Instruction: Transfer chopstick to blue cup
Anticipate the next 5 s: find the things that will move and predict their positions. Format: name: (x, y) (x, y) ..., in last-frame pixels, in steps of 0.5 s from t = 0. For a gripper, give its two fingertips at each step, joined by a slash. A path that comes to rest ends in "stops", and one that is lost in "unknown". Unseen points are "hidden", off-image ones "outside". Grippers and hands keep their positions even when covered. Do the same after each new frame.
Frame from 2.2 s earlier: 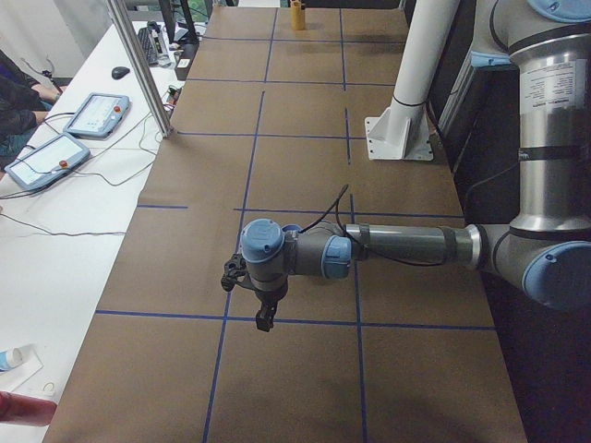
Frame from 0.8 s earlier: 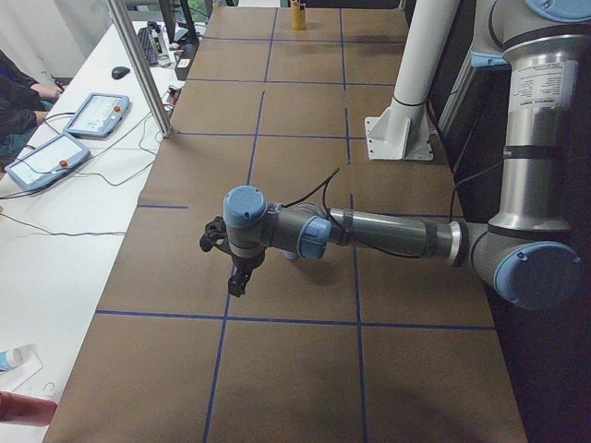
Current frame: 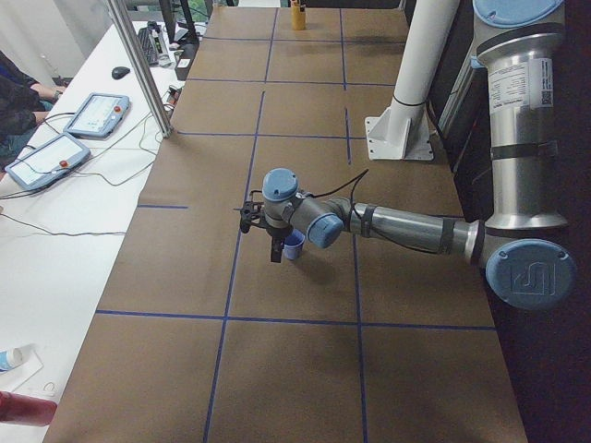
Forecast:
blue cup: (293, 243) (293, 243) (293, 243) (291, 236) (289, 227) (283, 167) (285, 134) (287, 122) (288, 123) stops
robot's left gripper: (277, 259)/(281, 233) (290, 260)/(292, 236) (293, 262)/(294, 240) (292, 254)/(292, 250) (287, 233)/(288, 232) (278, 172)/(278, 171) (288, 129)/(288, 128) (288, 128)/(288, 128) (290, 131)/(290, 129) (290, 131)/(289, 120) (272, 151)/(276, 134)

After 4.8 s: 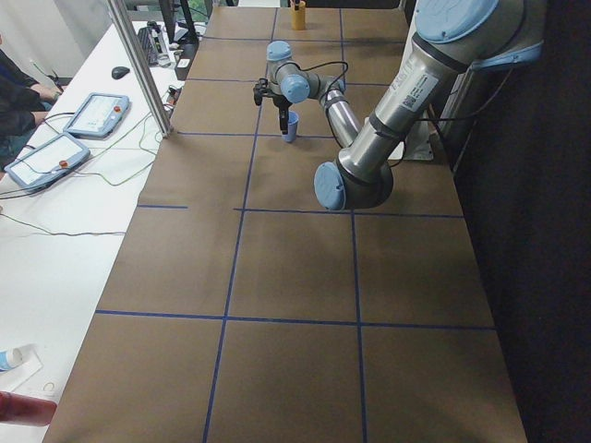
robot's left gripper: (283, 138)/(285, 121) (248, 187)/(258, 167) (245, 266)/(256, 240) (258, 288)/(267, 259) (258, 285)/(267, 256) stops
robot's right gripper: (298, 12)/(296, 4) (299, 11)/(297, 3) (303, 8)/(302, 0) (302, 2)/outside (295, 2)/outside (292, 3)/outside (288, 3)/outside (289, 2)/(290, 1) outside outside outside

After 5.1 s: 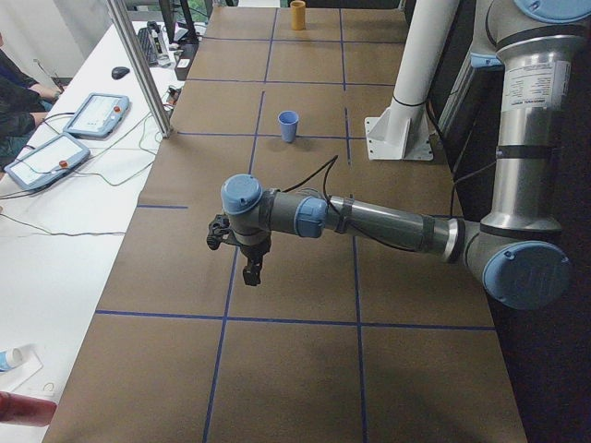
pink chopstick: hidden hidden hidden hidden (277, 55) (278, 66) (278, 85) (279, 101) (282, 107) stops
robot's left gripper: (257, 282)/(266, 253) (263, 292)/(270, 263) (265, 308)/(271, 276) (270, 323)/(279, 290) stops
robot's right gripper: outside outside outside (268, 17)/(269, 17) (264, 45)/(264, 44) (262, 64)/(263, 63) (265, 79)/(266, 78) (267, 87)/(268, 86) (272, 95)/(273, 94) (275, 99)/(277, 98) (274, 102)/(278, 98)

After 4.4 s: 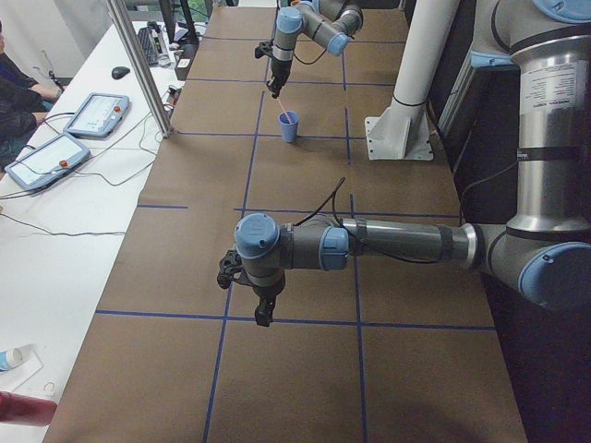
robot's left gripper: (269, 320)/(279, 288) (269, 320)/(278, 287) (269, 319)/(278, 287) (271, 323)/(280, 291) (277, 331)/(285, 298) (276, 329)/(285, 296) stops
robot's right gripper: (275, 99)/(276, 98) (275, 101)/(278, 98) (268, 98)/(278, 88) (258, 75)/(266, 65) (251, 44)/(255, 35) (264, 20)/(263, 12) (288, 5)/outside (305, 5)/outside stops

